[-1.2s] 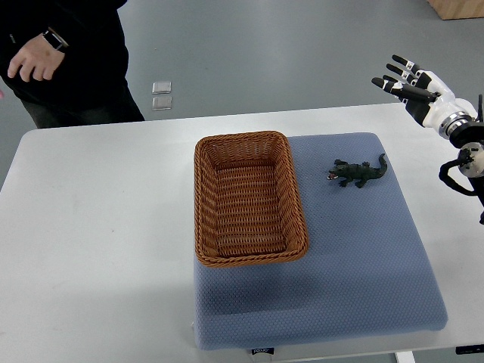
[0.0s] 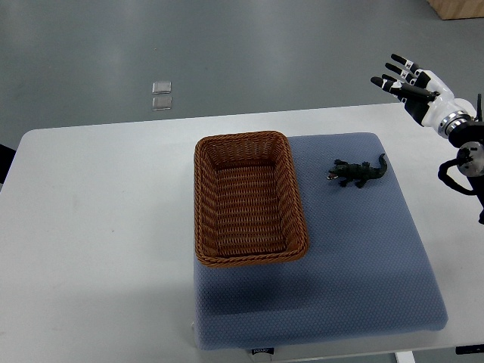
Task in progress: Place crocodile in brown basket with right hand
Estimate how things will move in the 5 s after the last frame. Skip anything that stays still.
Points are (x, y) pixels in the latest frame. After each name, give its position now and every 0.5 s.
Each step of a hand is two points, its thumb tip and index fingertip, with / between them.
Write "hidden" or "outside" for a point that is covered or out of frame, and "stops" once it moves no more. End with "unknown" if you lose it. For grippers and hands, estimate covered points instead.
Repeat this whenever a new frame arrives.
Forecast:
white and black robot hand: (371, 79)/(392, 56) (372, 80)/(392, 57) (371, 85)/(391, 60) (364, 111)/(374, 76) (360, 157)/(350, 108) (378, 188)/(351, 143) (372, 188)/(345, 145) (366, 188)/(338, 149) (362, 189)/(336, 155) (359, 187)/(335, 159) (358, 182)/(336, 155)

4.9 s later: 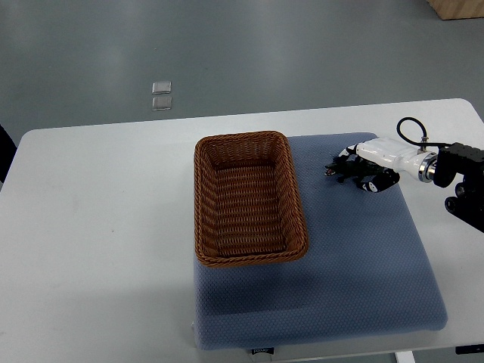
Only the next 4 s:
dark green toy crocodile: (355, 169) (353, 145) (306, 133) (264, 158) (245, 186) (247, 204) stops
white and black robot hand: (358, 185)/(335, 159) (354, 163)/(340, 133) (313, 153)/(298, 121) (275, 176)/(250, 148) (262, 193)/(229, 164) (274, 182)/(234, 145) (315, 116)/(315, 68) (349, 94)/(369, 65) (361, 101)/(386, 75)

